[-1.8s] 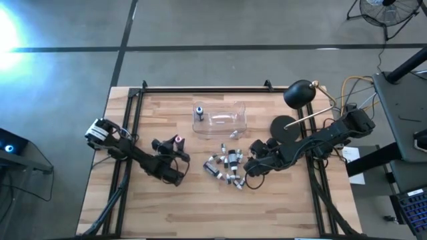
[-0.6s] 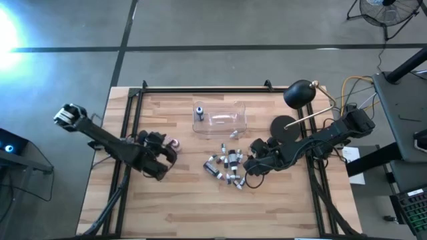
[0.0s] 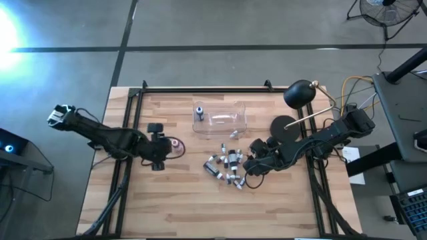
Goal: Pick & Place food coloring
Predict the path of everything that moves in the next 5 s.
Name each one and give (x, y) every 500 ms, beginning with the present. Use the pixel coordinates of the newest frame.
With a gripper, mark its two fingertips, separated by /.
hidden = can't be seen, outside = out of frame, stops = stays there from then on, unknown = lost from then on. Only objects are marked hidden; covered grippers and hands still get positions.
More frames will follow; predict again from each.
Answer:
pink food coloring bottle: (176, 145) (176, 145) (176, 145) (176, 145) (177, 145) (185, 138) (194, 127) (199, 124) stops
robot's left gripper: (170, 141)/(171, 149) (170, 138)/(170, 146) (175, 138)/(175, 145) (178, 140)/(177, 148) (178, 140)/(178, 145) (184, 130)/(185, 134) (200, 115)/(201, 119) (199, 122)/(200, 127) (200, 123)/(201, 128) (197, 119)/(199, 126) (196, 122)/(198, 130)
robot's right gripper: (247, 155)/(253, 149) (247, 156)/(253, 150) (247, 155)/(253, 149) (247, 155)/(253, 149) (247, 155)/(253, 149) (247, 151)/(253, 146) (248, 143)/(255, 138) (247, 144)/(255, 139) (247, 145)/(255, 140) (247, 146)/(254, 141) (237, 164)/(242, 156)

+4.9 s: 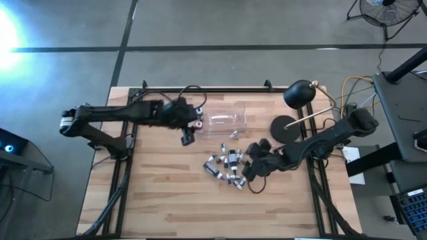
purple food coloring bottle: (213, 171) (213, 171) (213, 171) (213, 171) (213, 171) (211, 172) (246, 184) (275, 200) stops
robot's left gripper: (197, 118)/(199, 127) (182, 145)/(184, 153) (174, 147)/(177, 155) (173, 147)/(176, 155) (173, 147)/(176, 154) (173, 145)/(176, 153) stops
robot's right gripper: (240, 161)/(245, 153) (220, 180)/(225, 172) (216, 182)/(222, 174) (215, 177)/(221, 170) (217, 176)/(221, 171) (215, 177)/(218, 173) (251, 191)/(255, 187) (279, 209)/(284, 205) (278, 209)/(283, 204) (276, 209)/(283, 201) (270, 204)/(282, 197)

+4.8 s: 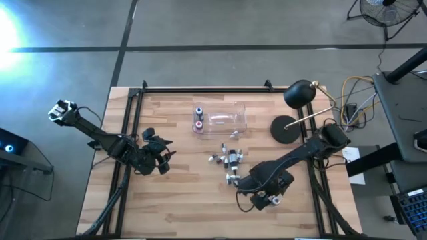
purple food coloring bottle: (274, 200) hidden hidden hidden hidden hidden hidden hidden hidden (238, 123) hidden
robot's right gripper: (273, 204)/(282, 196) (268, 205)/(282, 203) (270, 203)/(281, 203) (273, 202)/(281, 201) (271, 200)/(276, 200) (246, 146)/(251, 146) (231, 120)/(236, 118) (231, 119)/(235, 117) (236, 124)/(240, 121) (235, 122)/(242, 116) (233, 140)/(241, 133)

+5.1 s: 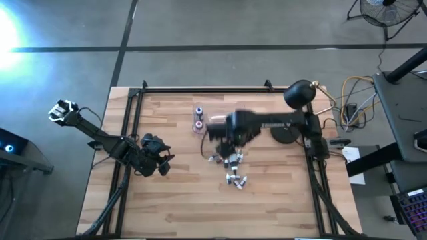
black food coloring bottle: (233, 161) hidden (233, 161) (233, 161) (236, 163) (253, 176) (277, 198) (290, 206) (292, 206) (288, 207) (285, 208)
robot's right gripper: (234, 150)/(243, 143) (232, 172)/(241, 169) (230, 170)/(239, 168) (230, 169)/(239, 167) (233, 170)/(237, 168) (256, 182)/(261, 179) (282, 212)/(287, 208) (292, 214)/(296, 211) (294, 213)/(298, 210) (290, 215)/(296, 210) (287, 216)/(294, 210)

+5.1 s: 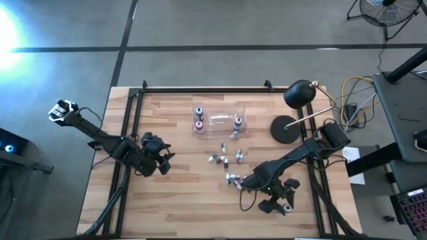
black food coloring bottle: (285, 208) (283, 208) (282, 208) hidden hidden hidden hidden hidden hidden hidden (227, 115)
robot's right gripper: (285, 216)/(292, 210) (278, 212)/(288, 203) (272, 199)/(285, 195) (280, 206)/(294, 206) (278, 209)/(290, 209) (280, 209)/(289, 208) (281, 209)/(285, 208) (258, 170)/(263, 168) (228, 133)/(232, 130) (225, 119)/(228, 116) (228, 113)/(232, 111)

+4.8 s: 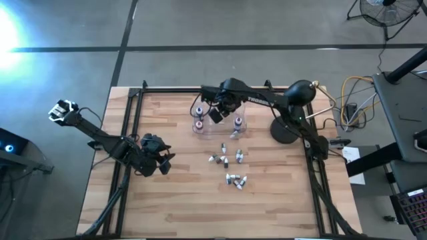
black food coloring bottle: (227, 115) (227, 115) (227, 117) (228, 118) (228, 118) hidden hidden hidden hidden hidden (238, 148)
robot's right gripper: (228, 112)/(231, 109) (229, 113)/(232, 111) (228, 116)/(233, 112) (228, 118)/(233, 114) (228, 119)/(233, 115) (226, 123)/(230, 120) (227, 125)/(228, 119) (227, 130)/(226, 123) (225, 130)/(223, 124) (219, 123)/(218, 118) (222, 123)/(225, 120)

